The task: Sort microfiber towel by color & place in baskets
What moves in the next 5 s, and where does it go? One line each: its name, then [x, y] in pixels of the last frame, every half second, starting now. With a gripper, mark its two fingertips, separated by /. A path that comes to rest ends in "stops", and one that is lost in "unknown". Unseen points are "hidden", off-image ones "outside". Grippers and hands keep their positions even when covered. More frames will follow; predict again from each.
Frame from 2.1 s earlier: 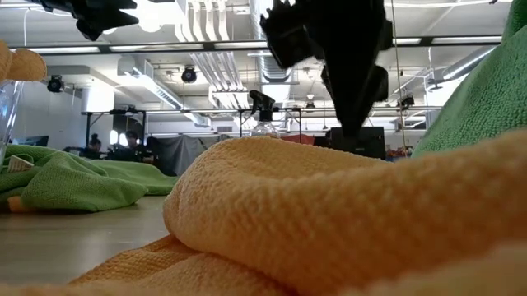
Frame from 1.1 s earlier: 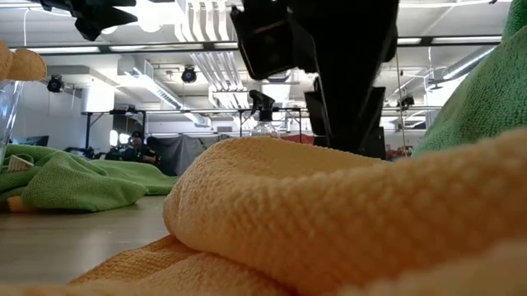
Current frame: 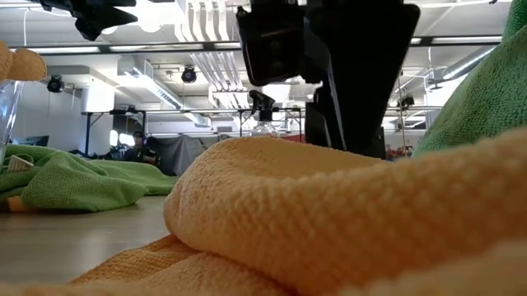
orange microfiber towel: [329, 226] [329, 226] [336, 223] [280, 203] [180, 171] [156, 135] [150, 99] [100, 54] [42, 37] [16, 41] hidden
robot's left gripper: [138, 19]/[136, 6] [138, 19]/[136, 6] [138, 19]/[136, 7] [138, 19]/[136, 6] [131, 9]/outside outside [120, 6]/outside [123, 28]/[127, 20] [125, 34]/[131, 25] stops
robot's right gripper: [366, 159]/[358, 184] [368, 197]/[361, 218] [375, 213]/[370, 225] [342, 195]/[342, 198] [228, 102]/[228, 102] [189, 45]/[189, 46] [175, 27]/[175, 27] outside outside outside outside

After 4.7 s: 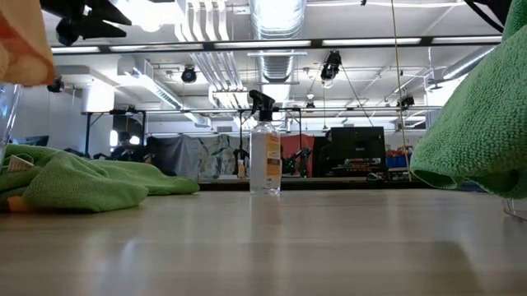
robot's left gripper: [126, 35]/[131, 25] [127, 36]/[133, 27] [130, 40]/[135, 31] [132, 44]/[138, 34] [135, 41]/[139, 30] [135, 41]/[136, 28] outside [131, 32]/[127, 27] [145, 56]/[144, 51] [137, 76]/[144, 75] [146, 56]/[155, 51]
robot's right gripper: outside outside outside outside outside outside/[54, 16] [150, 53]/[160, 64] [195, 67]/[203, 73] [236, 61]/[240, 65] [253, 47]/[256, 51] [254, 49]/[257, 52]

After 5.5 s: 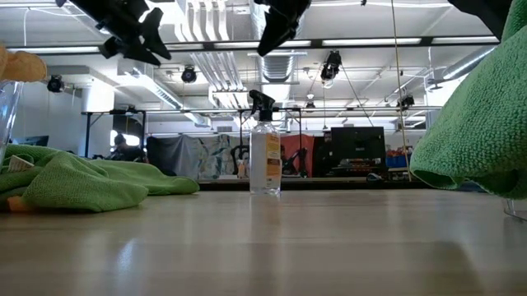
robot's left gripper: [159, 63]/[168, 58] [153, 75]/[152, 68] [147, 84]/[145, 79] [137, 108]/[133, 99] [124, 126]/[125, 125] [119, 155]/[118, 154] [119, 169]/[119, 166] [123, 175]/[125, 171] stops
robot's right gripper: [260, 54]/[262, 56] [267, 62]/[269, 63] [269, 63]/[271, 65] [277, 67]/[278, 69] [278, 68]/[280, 70] [278, 67]/[280, 70] [278, 68]/[280, 70] [282, 69]/[284, 71] stops

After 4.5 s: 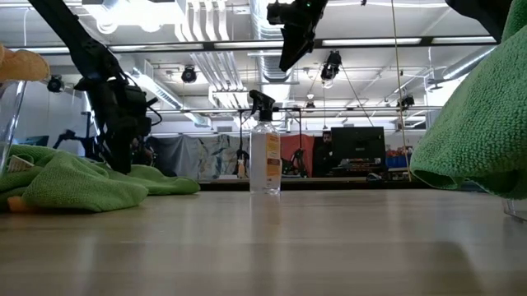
green microfiber towel: [140, 179] [140, 179] [140, 179] [140, 180] [141, 180] [141, 181] [141, 180] [150, 178] [160, 153] [189, 118] [215, 90]
robot's left gripper: [125, 176]/[128, 172] [125, 176]/[128, 172] [126, 176]/[129, 171] [128, 175]/[132, 171] [126, 178]/[130, 175] [121, 187]/[125, 187] [120, 188]/[122, 189] [139, 171]/[139, 171] [164, 130]/[164, 130] [201, 56]/[201, 56] outside
robot's right gripper: [282, 69]/[284, 71] [282, 69]/[284, 71] [282, 69]/[284, 71] [284, 70]/[286, 72] [284, 70]/[286, 72] [285, 70]/[287, 72] [285, 70]/[287, 72] [285, 70]/[287, 72] [285, 70]/[287, 72] [284, 70]/[286, 72] [269, 63]/[274, 67]

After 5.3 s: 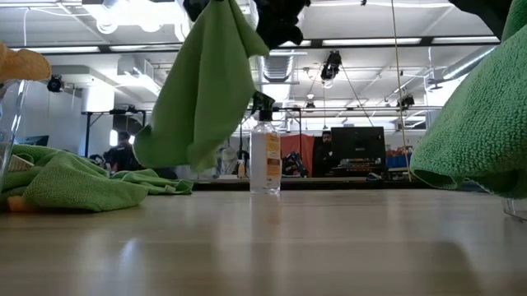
green microfiber towel: [204, 92] [217, 95] [211, 92] [232, 87] [224, 73] [222, 72] [226, 72] [250, 72] [275, 72] [322, 84] [402, 114]
robot's left gripper: outside [220, 6]/[220, 6] [226, 2]/[226, 2] outside outside outside outside outside [201, 16]/[198, 8] [202, 22]/[199, 14] [217, 20]/[218, 11]
robot's right gripper: [254, 51]/[260, 56] [252, 33]/[259, 35] [249, 9]/[257, 12] outside/[246, 2] outside/[246, 2] outside/[243, 0] [244, 1]/[244, 1] [255, 11]/[255, 11] outside outside outside

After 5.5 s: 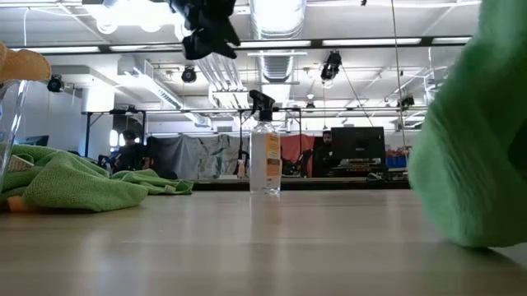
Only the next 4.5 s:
green microfiber towel: [482, 144] [482, 128] [482, 117] [484, 111] [485, 105] [486, 105] [487, 109] stops
robot's left gripper: [233, 53]/[236, 43] outside outside outside outside outside outside [174, 21]/[172, 12] outside [130, 33]/[121, 27]
robot's right gripper: outside outside outside outside outside outside outside [388, 26]/[390, 28] [358, 46]/[363, 47] [322, 52]/[327, 54]

